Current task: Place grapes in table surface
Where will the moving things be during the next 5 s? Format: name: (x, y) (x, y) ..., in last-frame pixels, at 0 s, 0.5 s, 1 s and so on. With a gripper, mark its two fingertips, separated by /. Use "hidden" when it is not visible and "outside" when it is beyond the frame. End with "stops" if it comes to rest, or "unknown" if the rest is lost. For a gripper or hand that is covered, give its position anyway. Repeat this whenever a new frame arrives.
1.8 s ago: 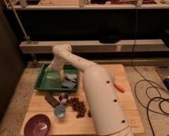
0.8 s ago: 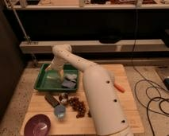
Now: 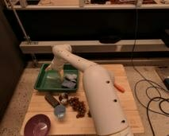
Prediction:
robot's right gripper: (59, 78)/(45, 71) (59, 78)/(45, 71) (57, 72)/(43, 64) (58, 67)/(43, 57) (66, 76)/(52, 64) (70, 82)/(57, 69) (70, 84)/(58, 71) (76, 96)/(64, 82) (79, 104)/(70, 90) (80, 106)/(70, 92) (79, 106)/(71, 91)

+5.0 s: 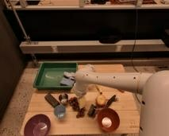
bunch of dark red grapes: (78, 107) (78, 107) (78, 107) (78, 107) (78, 107) (78, 107) (78, 107) (78, 102) (80, 96) (85, 90) (92, 84)
robot's right gripper: (79, 106)/(71, 91) (75, 104)/(71, 97) (72, 102)/(72, 101) (73, 102)/(72, 101) (73, 102)/(72, 101) (73, 102)/(73, 101) (73, 102)/(73, 101) (73, 99)/(73, 98) (72, 91)/(71, 90) (72, 88)/(72, 87) (88, 77)/(88, 76)

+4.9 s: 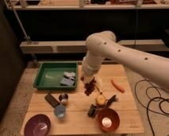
bunch of dark red grapes: (89, 85) (101, 81) (99, 79) (109, 74) (121, 69) (117, 72) (113, 75) (112, 73) (111, 74) (110, 76) (111, 77)
robot's right gripper: (82, 80)/(82, 79) (94, 75)/(93, 74) (91, 76)/(91, 74) (105, 69)/(104, 68) (117, 62)/(117, 61) (113, 68)/(113, 67) (109, 68)/(109, 67) (107, 63)/(107, 62) (106, 72)/(106, 65) (106, 77)/(105, 65) (106, 77)/(106, 65)

